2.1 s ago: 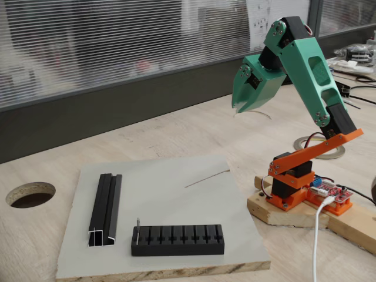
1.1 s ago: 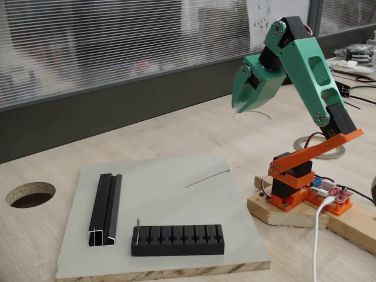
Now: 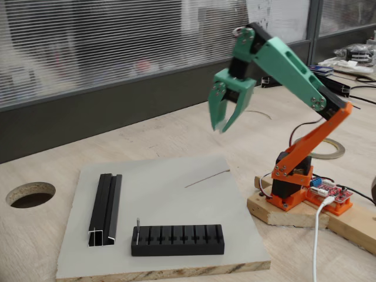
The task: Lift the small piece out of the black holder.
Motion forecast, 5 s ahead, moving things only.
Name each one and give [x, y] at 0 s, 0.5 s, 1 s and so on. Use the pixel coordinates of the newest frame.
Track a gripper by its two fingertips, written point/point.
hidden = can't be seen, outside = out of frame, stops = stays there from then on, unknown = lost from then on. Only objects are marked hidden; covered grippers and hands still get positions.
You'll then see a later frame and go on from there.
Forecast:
gripper: [234, 141]/[236, 140] [190, 171]/[191, 170] [187, 198]/[187, 196] [182, 202]/[182, 200] [144, 209]/[145, 205] [144, 213]/[148, 207] [143, 213]/[147, 207] [143, 212]/[151, 200] [162, 215]/[169, 199] [166, 228]/[173, 210] [160, 234]/[167, 214]

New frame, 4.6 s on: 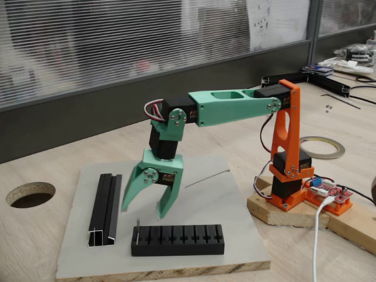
gripper: [163, 227]/[170, 209] [160, 234]/[167, 214] [155, 226]/[164, 208] [146, 229]/[157, 211] [146, 229]/[157, 211] [154, 228]/[164, 209] [154, 228]/[164, 209] [156, 234]/[164, 215] [157, 235]/[164, 215] [156, 233]/[164, 214] [155, 232]/[161, 219]

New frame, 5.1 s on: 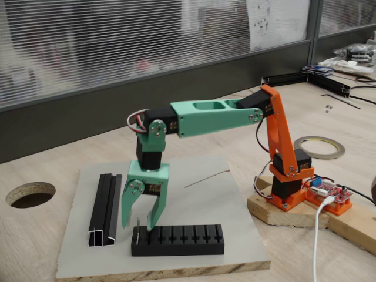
small metal piece: [138, 233] [138, 234] [138, 234] [138, 234] [138, 234] [138, 234] [138, 235] [139, 235] [139, 230] [138, 226] [137, 223]
gripper: [154, 234]/[160, 221] [146, 240]/[153, 227] [153, 239]/[159, 225] [153, 239]/[159, 226] [153, 239]/[159, 226] [152, 238]/[155, 233] [144, 239]/[147, 235] [144, 238]/[146, 236] [144, 237]/[145, 237] [142, 229]/[142, 228] [142, 228]/[142, 228]

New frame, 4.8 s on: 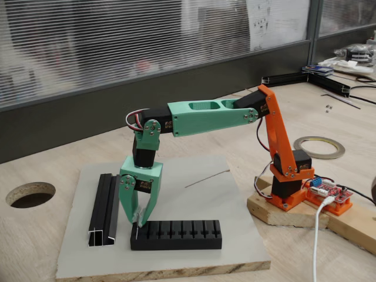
small metal piece: [138, 226] [135, 218] [135, 218] [135, 218] [136, 216] [138, 213] [139, 210] [133, 193] [135, 157] [155, 106] [172, 81]
gripper: [142, 228]/[142, 228] [138, 220]/[139, 220] [139, 220]/[139, 220] [139, 220]/[139, 220] [143, 221]/[143, 221] [142, 219]/[142, 219] [143, 214]/[143, 214] [137, 198]/[137, 198] [135, 158]/[136, 158] [148, 112]/[149, 112] [162, 88]/[162, 88]

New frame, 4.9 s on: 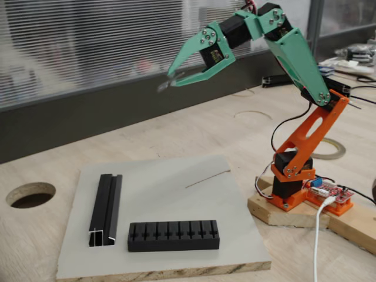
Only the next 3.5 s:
small metal piece: [171, 83] [177, 75] [175, 82] [169, 91] [163, 101] [164, 113] stops
gripper: [159, 92]/[159, 92] [166, 82]/[166, 82] [165, 82]/[166, 82] [161, 110]/[161, 110] [162, 114]/[162, 114] [164, 122]/[164, 122] stops

